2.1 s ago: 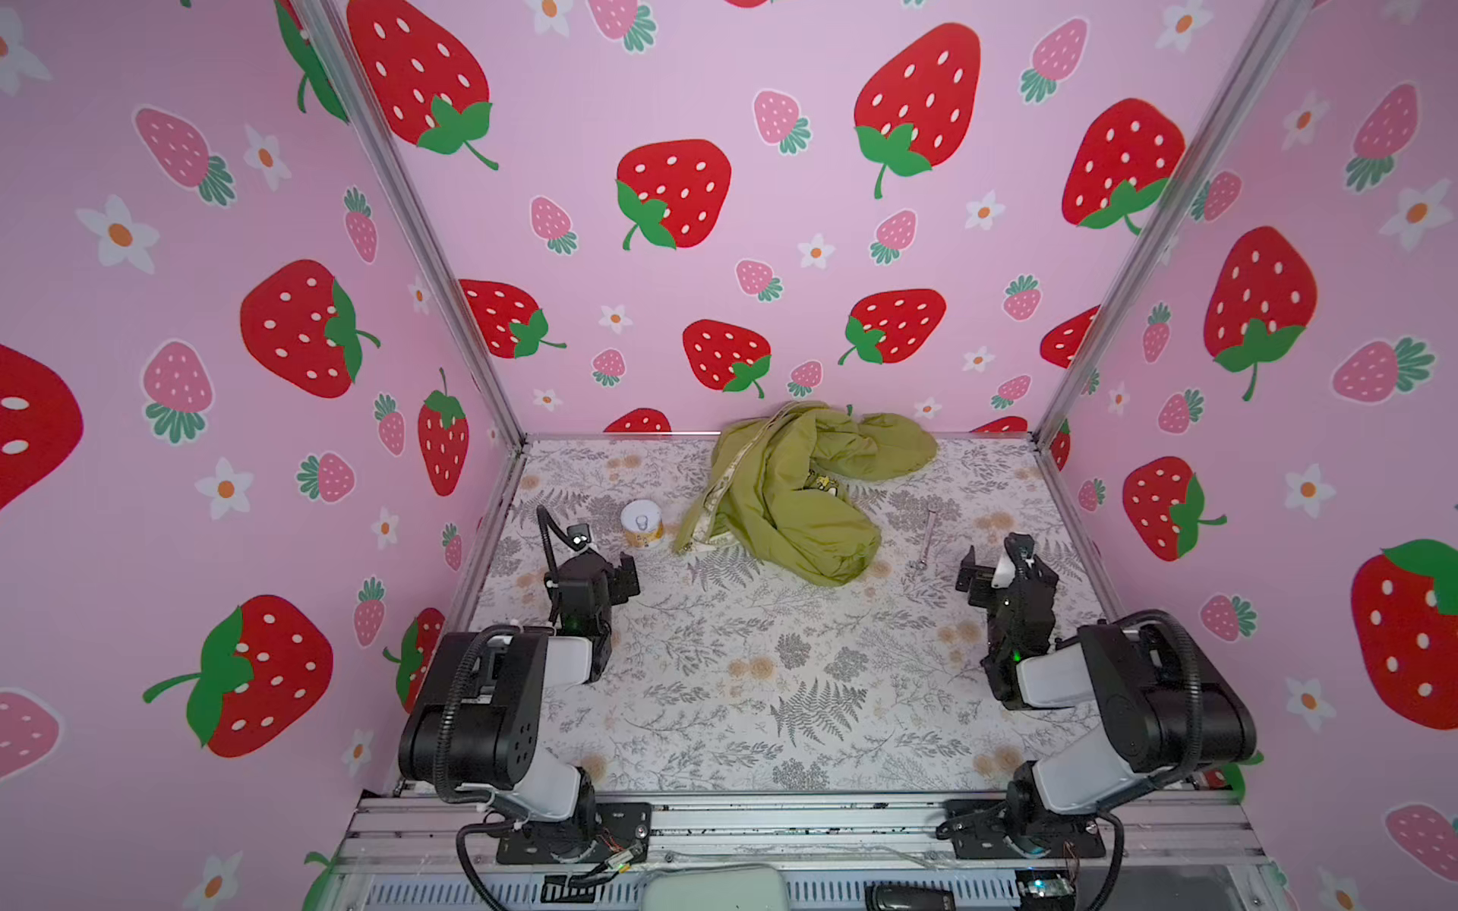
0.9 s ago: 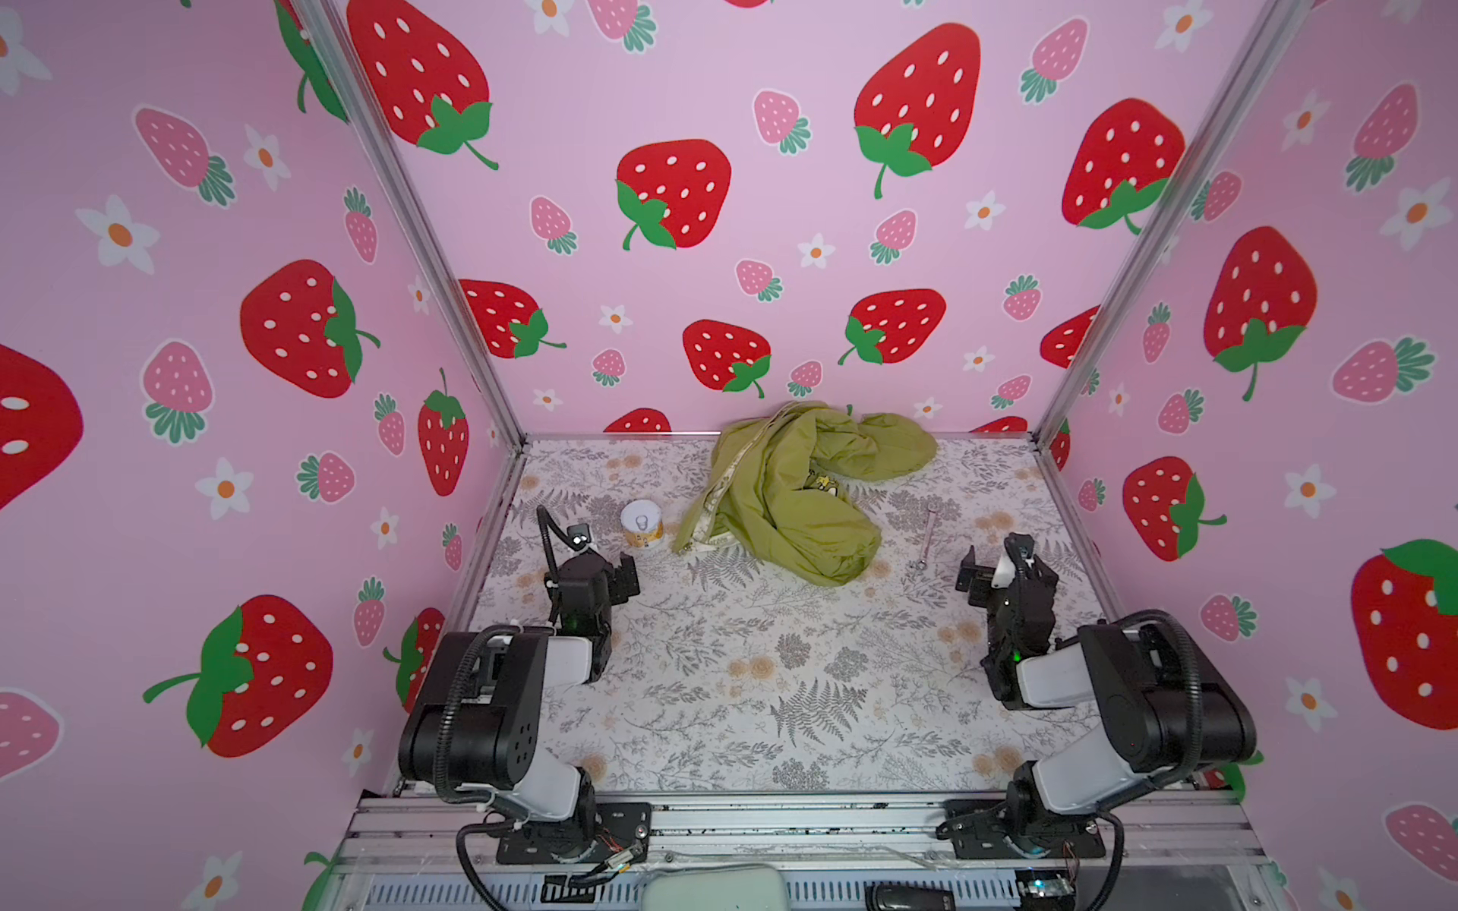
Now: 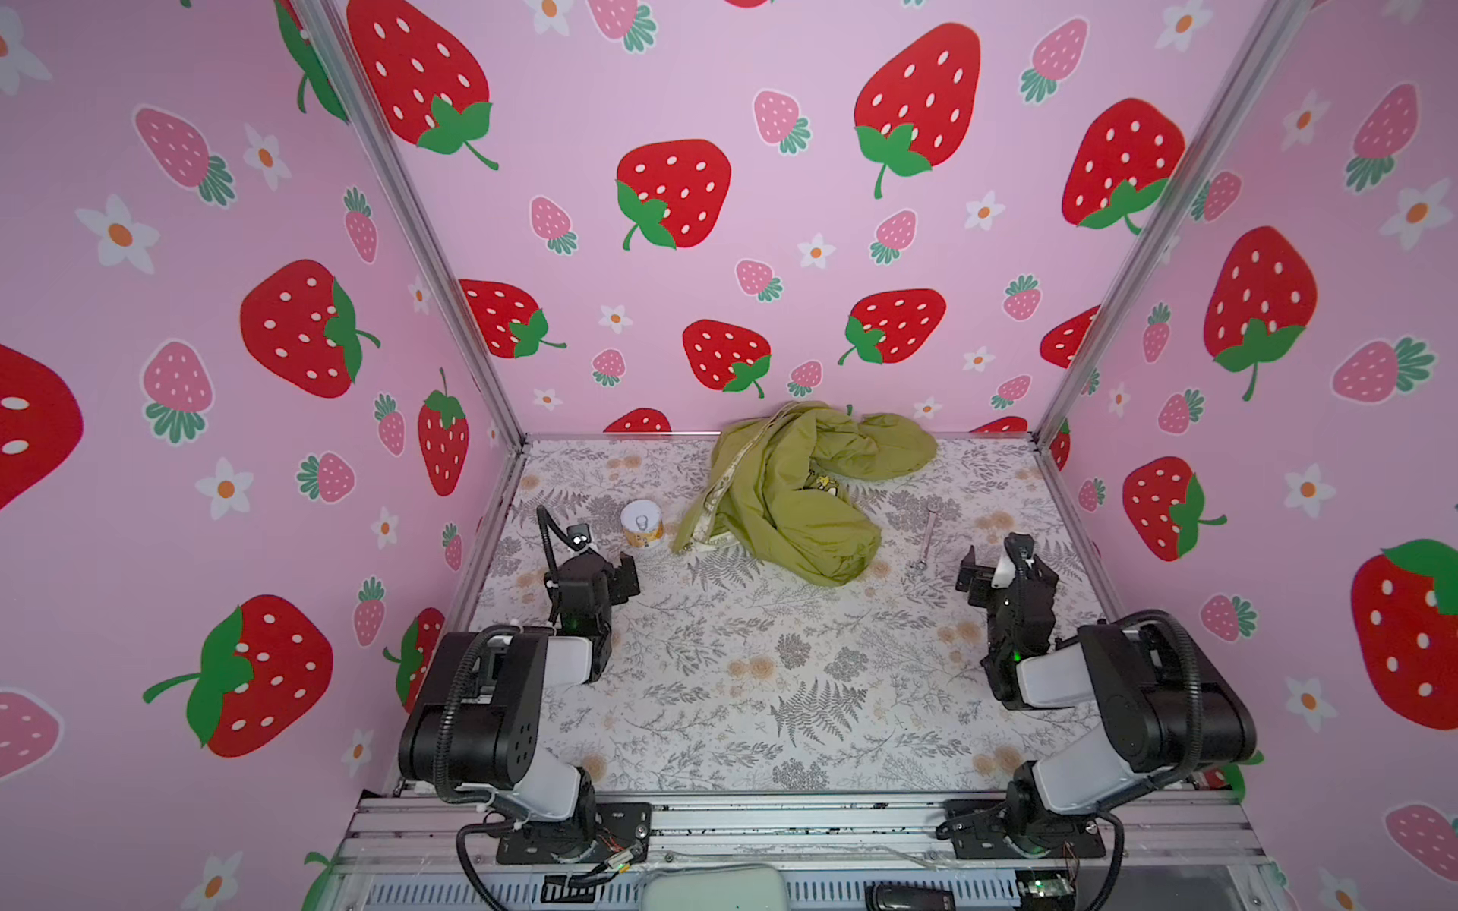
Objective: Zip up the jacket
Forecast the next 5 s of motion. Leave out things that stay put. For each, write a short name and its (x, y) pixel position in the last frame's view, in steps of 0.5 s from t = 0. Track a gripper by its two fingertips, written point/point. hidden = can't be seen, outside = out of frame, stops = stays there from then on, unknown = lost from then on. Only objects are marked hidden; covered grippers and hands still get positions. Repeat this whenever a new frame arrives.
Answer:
olive green jacket: (797, 487) (797, 487) (797, 487) (797, 487) (797, 487) (797, 487) (797, 487) (797, 487) (810, 500) (824, 518) (831, 533)
robot's left gripper: (567, 566)/(620, 557) (567, 567)/(620, 558) (542, 515)/(600, 497) (549, 520)/(607, 496) (574, 546)/(628, 522) (640, 581)/(681, 559) (668, 611)/(710, 591) (658, 610)/(701, 589) (655, 569)/(699, 552) (680, 541)/(726, 531) (726, 511)/(774, 513)
robot's right gripper: (974, 547)/(1031, 558) (975, 547)/(1033, 558) (1020, 505)/(1079, 530) (1005, 522)/(1055, 554) (985, 528)/(1032, 553) (874, 517)/(910, 526) (847, 522)/(886, 531) (855, 529)/(856, 529) (872, 535)/(873, 535) (935, 553)/(936, 553) (906, 561)/(950, 571)

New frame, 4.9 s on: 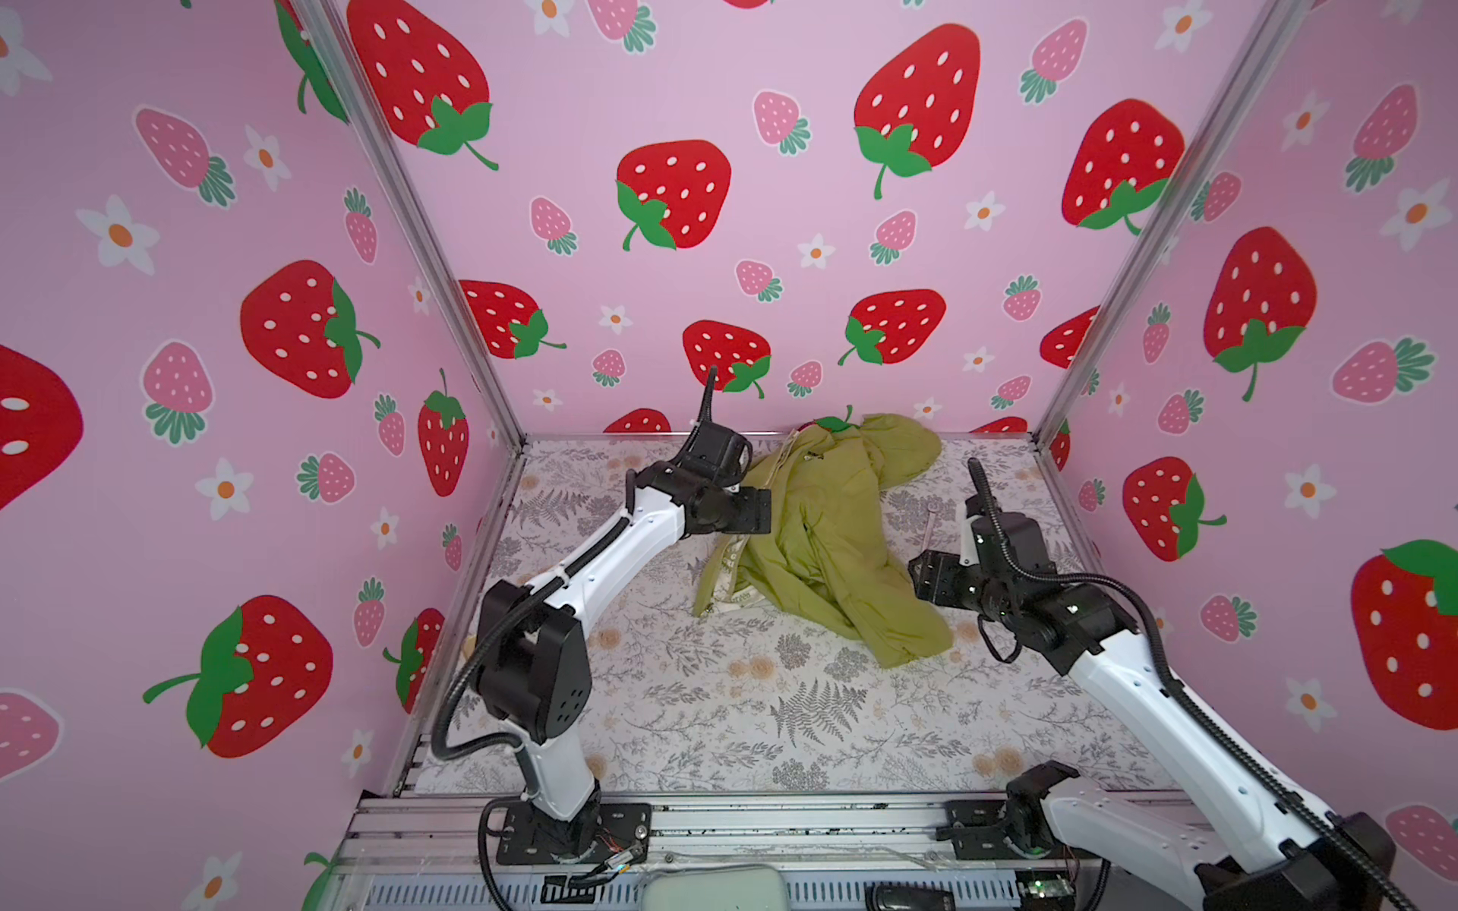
olive green jacket: (831, 533) (831, 533) (829, 531) (804, 531) (800, 555) (806, 572) (803, 572) (800, 572) (806, 576) stops
robot's left gripper: (721, 517)/(769, 517) (733, 510)/(777, 516) (754, 521)/(756, 521) (758, 514)/(761, 515) (768, 524)/(779, 526) (730, 534)/(773, 543) (694, 501)/(736, 501) (705, 509)/(740, 505) (714, 509)/(750, 502) (736, 503)/(770, 495) (753, 517)/(763, 513)
robot's right gripper: (911, 563)/(951, 572) (876, 566)/(918, 575) (862, 573)/(876, 576) (834, 550)/(835, 551) (852, 549)/(853, 549) (878, 560)/(906, 570) (787, 551)/(821, 553) (724, 591)/(765, 590) (785, 602)/(786, 602) (815, 629)/(817, 629) (814, 628)/(816, 629)

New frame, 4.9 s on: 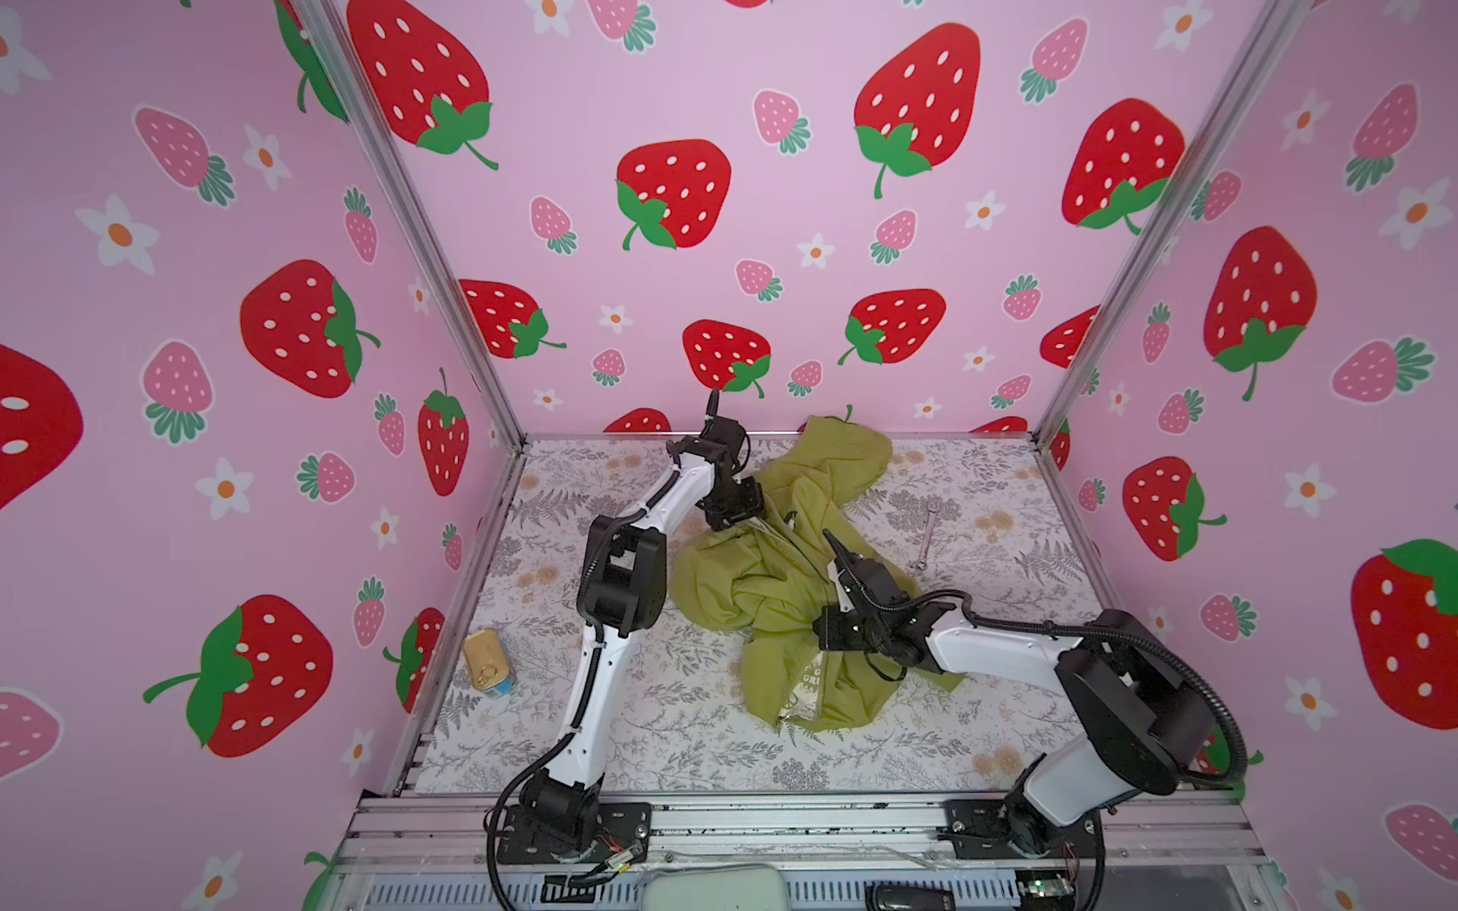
olive green jacket: (811, 581) (809, 576) (813, 543) (809, 568) (806, 592) (806, 603) (810, 601) (813, 599) (818, 597) (826, 584) (823, 581)
robot's left gripper: (739, 525)/(768, 516) (774, 469)/(776, 469) (788, 375)/(790, 374) (776, 442)/(795, 438) (731, 466)/(762, 456) (741, 507)/(771, 497) (729, 507)/(762, 497) (704, 565)/(740, 554) (727, 560)/(730, 559) (717, 513)/(718, 512) (706, 513)/(707, 513)
robot's right gripper: (814, 629)/(816, 629) (813, 615)/(815, 615) (811, 569)/(812, 569) (806, 621)/(807, 621) (826, 663)/(828, 663) (826, 659)/(835, 660) (837, 572)/(870, 578) (833, 566)/(863, 576) (838, 563)/(839, 563) (879, 522)/(879, 522) (872, 511)/(872, 511)

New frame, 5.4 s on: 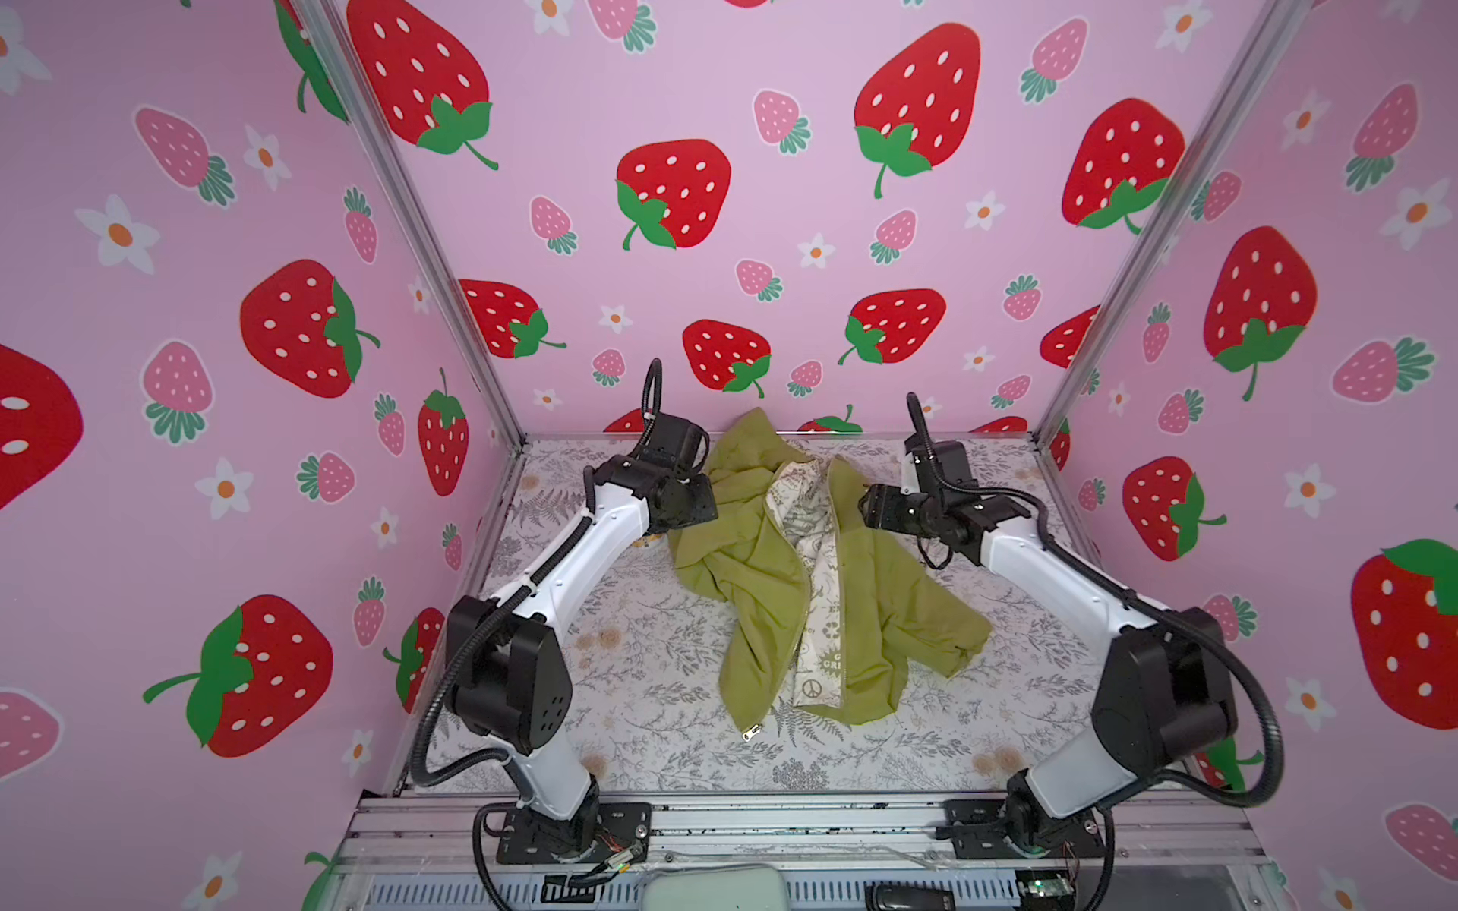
robot's left gripper: (679, 515)/(710, 507) (784, 574)/(815, 575) (824, 582)/(855, 585) (831, 594)/(854, 597) (831, 594)/(840, 596) (828, 590)/(831, 590) (816, 582)/(818, 582) (800, 559)/(807, 559) (749, 554)/(763, 553) (723, 562)/(742, 559) (789, 619)/(821, 630)
robot's right gripper: (858, 503)/(891, 512) (856, 616)/(871, 619) (855, 642)/(865, 645) (858, 650)/(862, 651) (863, 656)/(864, 656) (854, 651)/(859, 654) (836, 656)/(844, 660) (821, 645)/(831, 650) (776, 625)/(786, 629) (757, 624)/(769, 627) (835, 575)/(853, 583)

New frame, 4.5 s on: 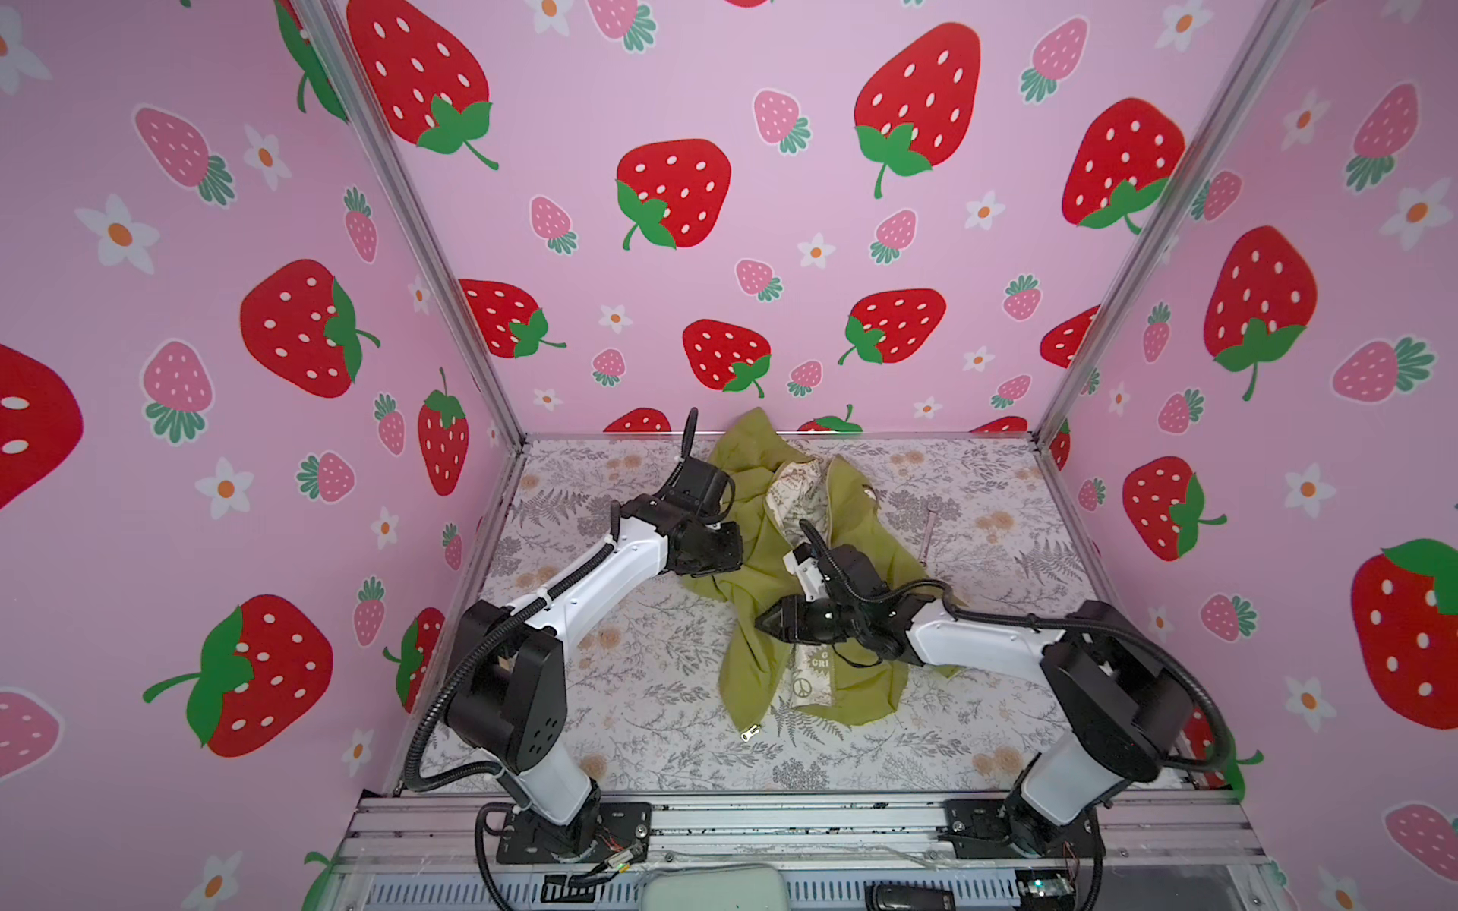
robot's left gripper: (723, 562)/(742, 559) (789, 618)/(821, 630) (816, 668)/(851, 687) (815, 676)/(846, 690) (810, 678)/(819, 681) (808, 667)/(810, 668) (779, 686)/(785, 686) (756, 678)/(784, 675) (718, 678)/(756, 678) (702, 715)/(741, 710) (743, 702)/(749, 700)
robot's right gripper: (757, 624)/(769, 627) (835, 575)/(853, 583) (846, 569)/(859, 578) (852, 582)/(864, 591) (854, 590)/(862, 596) (855, 594)/(862, 600) (856, 589)/(863, 594) (861, 582)/(877, 591) (862, 635)/(892, 643) (874, 663)/(875, 663) (914, 645)/(915, 645)

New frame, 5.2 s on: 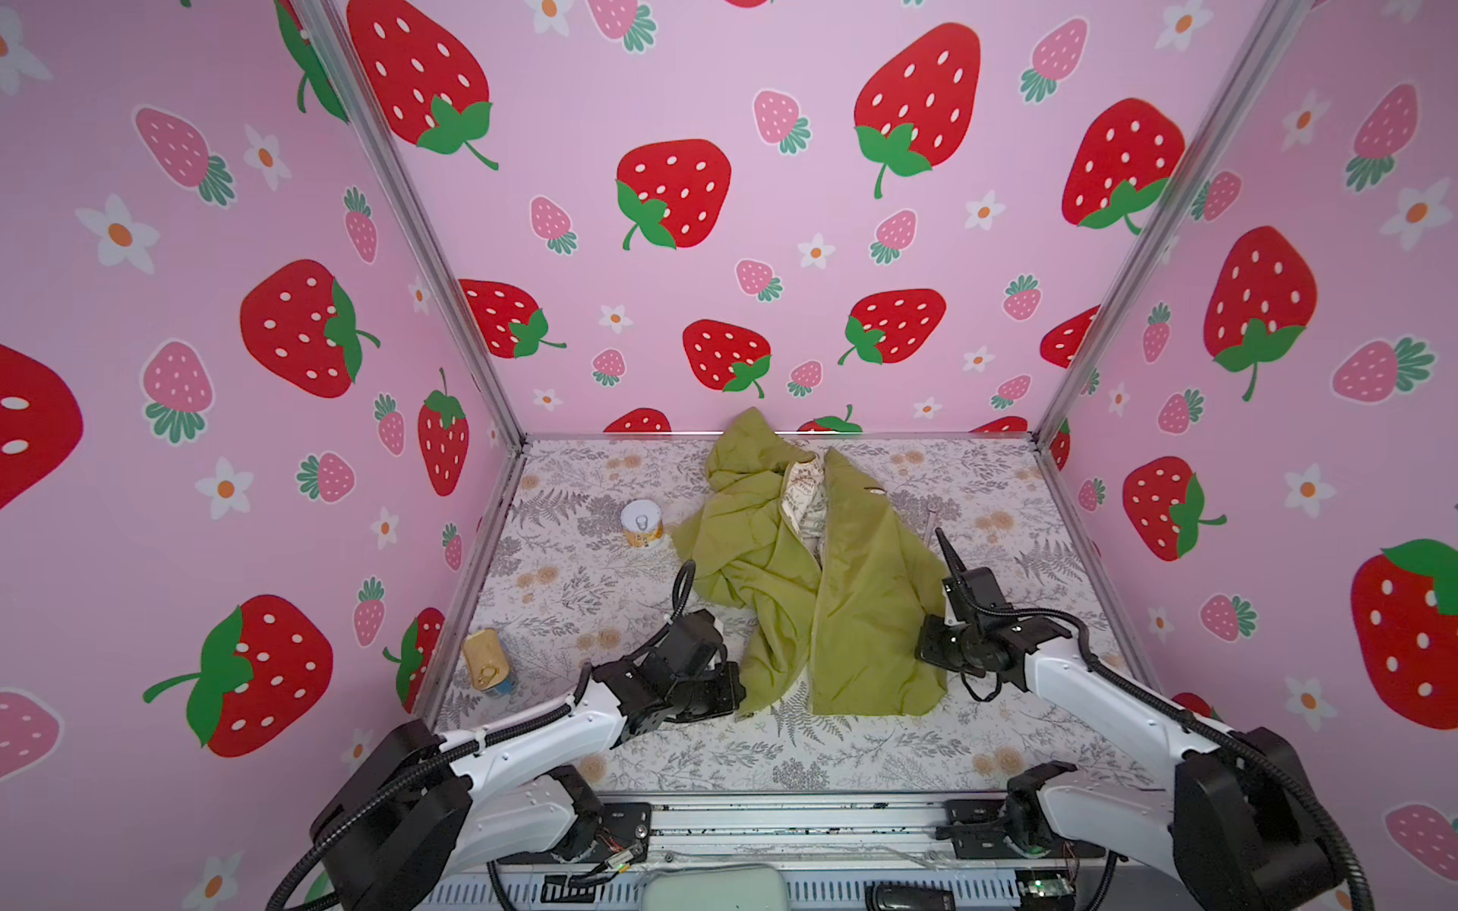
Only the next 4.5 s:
robot's left gripper: (743, 693)/(745, 693) (725, 690)/(726, 690) (710, 705)/(736, 693) (719, 716)/(751, 709) (738, 704)/(764, 706) (762, 695)/(762, 695) (763, 689)/(764, 689) (760, 682)/(761, 682) (756, 683)/(756, 683) (755, 666)/(755, 666)
robot's right gripper: (925, 646)/(925, 646) (931, 645)/(931, 645) (915, 623)/(941, 635) (873, 619)/(902, 629) (861, 617)/(889, 626) (841, 608)/(867, 618) (793, 550)/(818, 560) (787, 548)/(817, 547) (799, 544)/(805, 544) (791, 480)/(792, 480)

